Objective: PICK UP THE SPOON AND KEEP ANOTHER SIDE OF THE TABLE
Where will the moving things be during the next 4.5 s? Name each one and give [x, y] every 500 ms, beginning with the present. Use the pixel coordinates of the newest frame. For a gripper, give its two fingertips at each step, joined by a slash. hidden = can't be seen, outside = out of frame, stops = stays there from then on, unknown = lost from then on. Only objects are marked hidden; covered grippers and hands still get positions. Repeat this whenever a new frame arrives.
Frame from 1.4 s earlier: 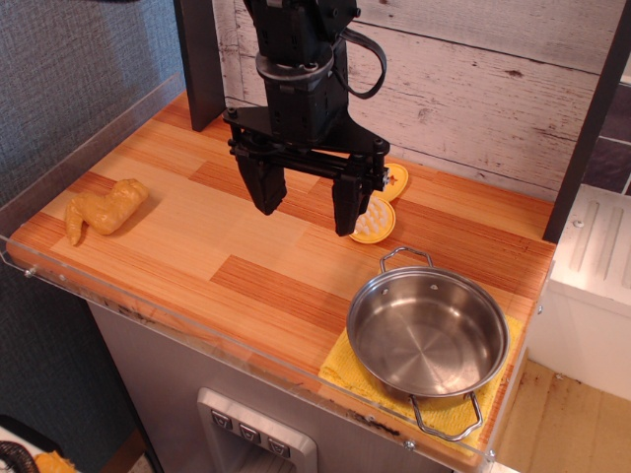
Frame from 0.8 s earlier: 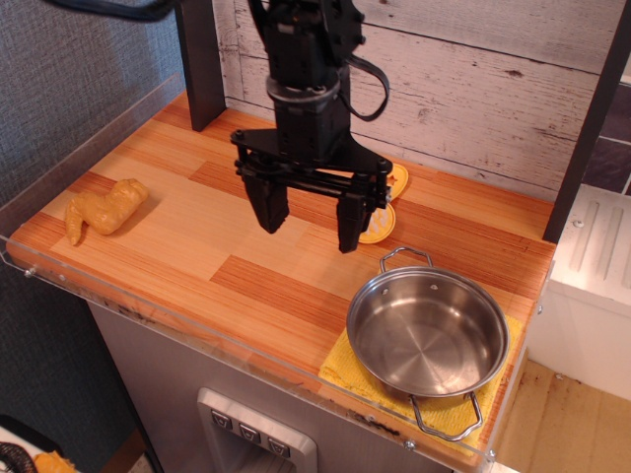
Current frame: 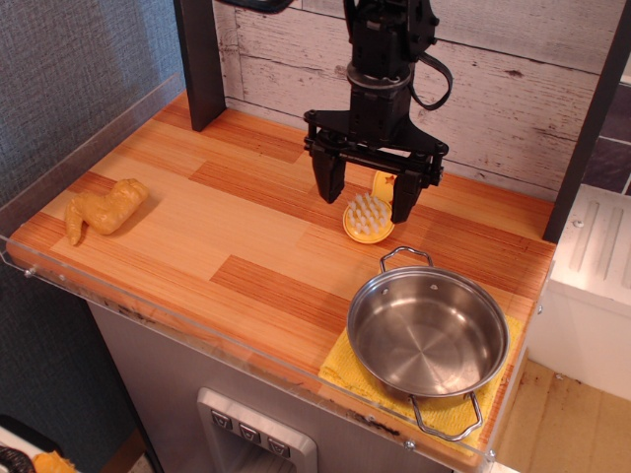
yellow scrub brush with white bristles: [377, 205] [378, 205] [373, 197] [357, 176] [296, 125] [234, 94] [213, 121] [208, 148] [212, 160] [212, 160]
black robot gripper: [330, 202]/[398, 223] [336, 218]/[401, 234] [333, 220]/[397, 232] [319, 199]/[382, 210] [260, 150]/[323, 159] [198, 120]/[259, 129] [183, 143]/[235, 154] [178, 168]/[230, 181] [180, 166]/[235, 179] [165, 102]/[231, 119]

